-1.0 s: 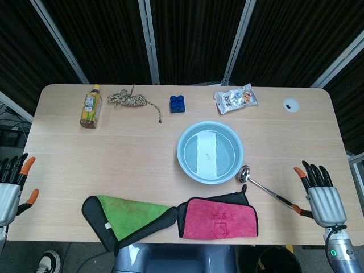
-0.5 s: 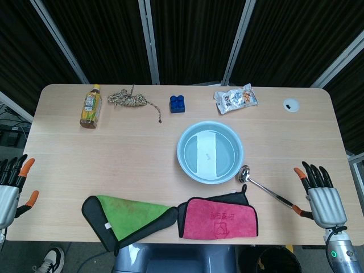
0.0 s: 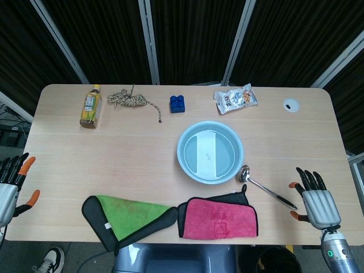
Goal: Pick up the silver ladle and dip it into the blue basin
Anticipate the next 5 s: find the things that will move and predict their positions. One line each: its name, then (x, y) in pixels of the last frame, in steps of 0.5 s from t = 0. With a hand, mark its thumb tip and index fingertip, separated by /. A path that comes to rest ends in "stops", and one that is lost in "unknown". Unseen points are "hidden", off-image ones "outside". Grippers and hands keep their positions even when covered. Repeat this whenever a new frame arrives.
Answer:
silver ladle: (267, 189) (267, 189) (267, 189) (267, 189) (267, 189) (267, 189) (267, 189) (268, 188) (274, 185) (280, 180) (293, 171)
left robot hand: (38, 191)/(34, 158) (42, 193)/(40, 159) (41, 192)/(39, 158) (42, 190)/(41, 158) (41, 188)/(41, 156) (40, 186)/(41, 155) (40, 184)/(42, 155) (40, 185)/(43, 155) (42, 186)/(44, 156) (44, 187)/(47, 158) (45, 188)/(49, 158)
right robot hand: (291, 212)/(289, 186) (282, 211)/(281, 192) (274, 206)/(273, 190) (270, 203)/(269, 188) (267, 200)/(265, 187) (265, 197)/(264, 187) (264, 193)/(264, 187) (267, 191)/(266, 187) (271, 189)/(270, 185) (277, 183)/(276, 179) (289, 174)/(288, 169)

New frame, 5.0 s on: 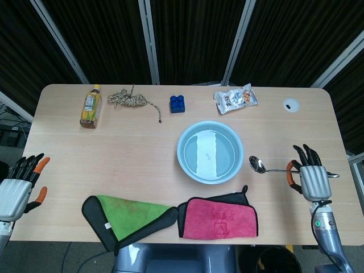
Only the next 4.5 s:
silver ladle: (293, 171) (287, 171) (258, 174) (238, 169) (228, 162) (228, 152) (229, 162) (227, 163) (231, 157) (235, 151)
right robot hand: (289, 174)/(288, 169) (283, 173)/(282, 169) (256, 176)/(255, 172) (239, 172)/(237, 168) (229, 165)/(226, 160) (228, 156)/(226, 151) (227, 165)/(225, 161) (227, 166)/(224, 162) (231, 159)/(229, 155) (235, 153)/(234, 149)

